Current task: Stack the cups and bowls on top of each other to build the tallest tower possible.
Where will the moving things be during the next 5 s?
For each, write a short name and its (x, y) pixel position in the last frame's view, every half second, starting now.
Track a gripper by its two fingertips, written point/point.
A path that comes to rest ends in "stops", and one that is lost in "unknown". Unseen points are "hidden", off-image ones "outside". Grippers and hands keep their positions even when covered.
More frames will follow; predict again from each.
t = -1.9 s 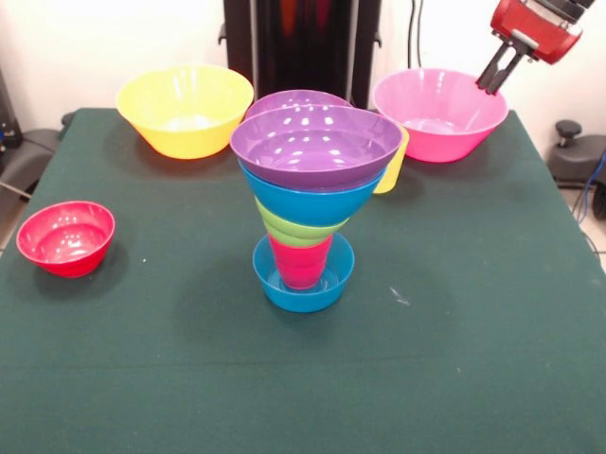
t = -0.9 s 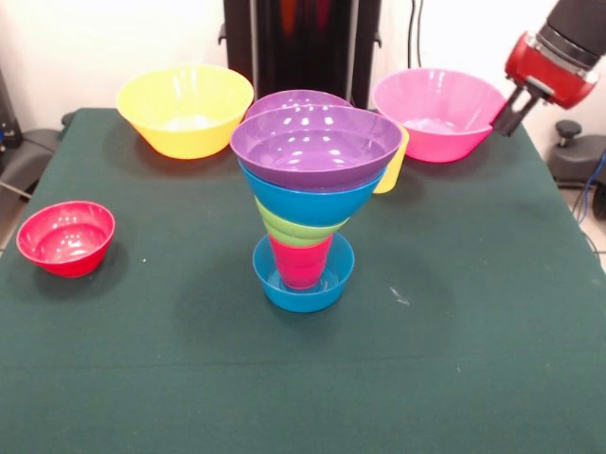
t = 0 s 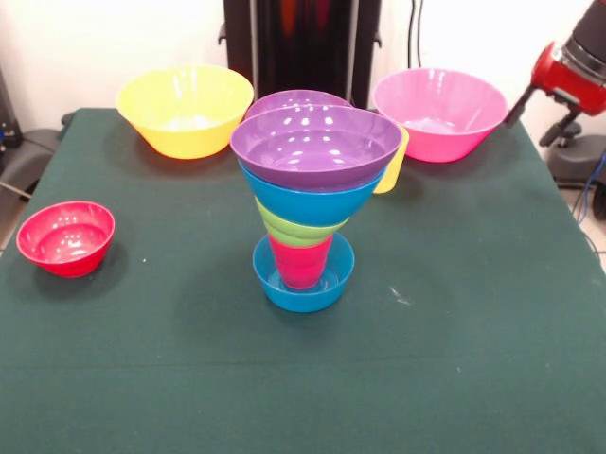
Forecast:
gripper: (541, 142)/(515, 127) (548, 113)/(523, 96) (553, 110)/(529, 93) (554, 118)/(531, 103) (537, 133)/(517, 119) (530, 133)/(511, 120) (533, 137)/(513, 124) (534, 133)/(514, 120) (556, 113)/(535, 99) (570, 96)/(547, 80) (561, 96)/(539, 80)

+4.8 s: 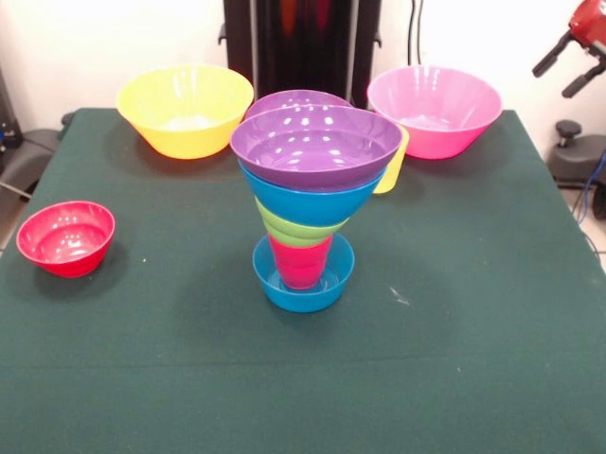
large pink bowl: (435, 111) (435, 111) (435, 111) (435, 111) (435, 111) (435, 111) (432, 111) (429, 110) (434, 109) (452, 102) (472, 59)
gripper: (566, 95)/(544, 79) (553, 102)/(531, 86) (538, 111)/(517, 96) (526, 117)/(507, 103) (518, 124)/(500, 112) (499, 125)/(483, 112) (479, 127)/(465, 114) (472, 133)/(468, 130) (472, 134)/(472, 134) (504, 125)/(504, 125) (527, 74)/(527, 74)

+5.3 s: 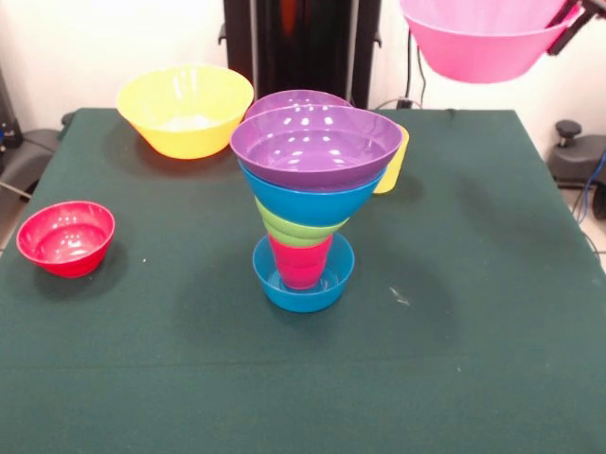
large pink bowl: (487, 26) (508, 43) (493, 58) (464, 64) (436, 60) (409, 43) (374, 26) (338, 28) (318, 52) (308, 77) (318, 84)
gripper: (553, 50)/(553, 50) (582, 63)/(582, 63) (571, 82)/(571, 82) (546, 84)/(546, 84) (520, 84)/(520, 84) (495, 70)/(495, 70) (448, 53)/(448, 53) (413, 62)/(413, 62) (390, 84)/(390, 84) (392, 100)/(392, 100) (400, 105)/(400, 105)

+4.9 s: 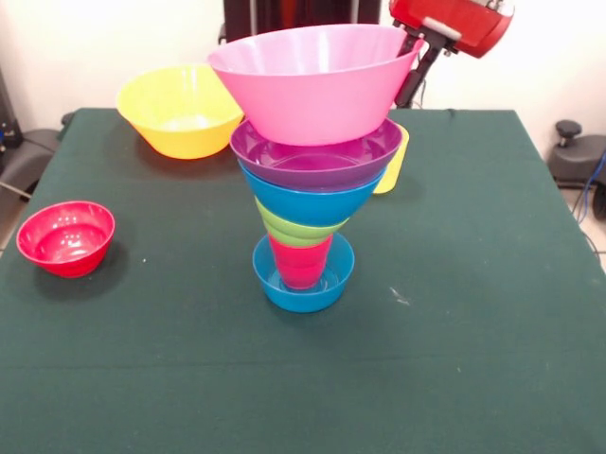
large pink bowl: (315, 82) (328, 91) (328, 97) (324, 105) (319, 113) (323, 117) (327, 121) (323, 125) stops
gripper: (396, 103)/(396, 103) (409, 108)/(409, 108) (414, 114)/(414, 114) (402, 123)/(402, 123) (399, 130)/(399, 130) (405, 135)/(405, 135) (420, 139)/(405, 133) (433, 144)/(397, 131) (434, 144)/(397, 131) (428, 137)/(391, 123) (424, 121)/(385, 106)

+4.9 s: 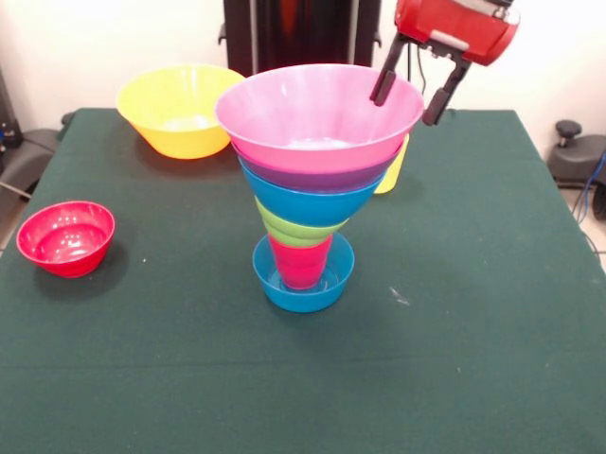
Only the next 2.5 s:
gripper: (423, 121)/(385, 106) (427, 116)/(387, 101) (434, 108)/(393, 93) (435, 79)/(394, 63) (448, 57)/(407, 39) (475, 54)/(433, 39)

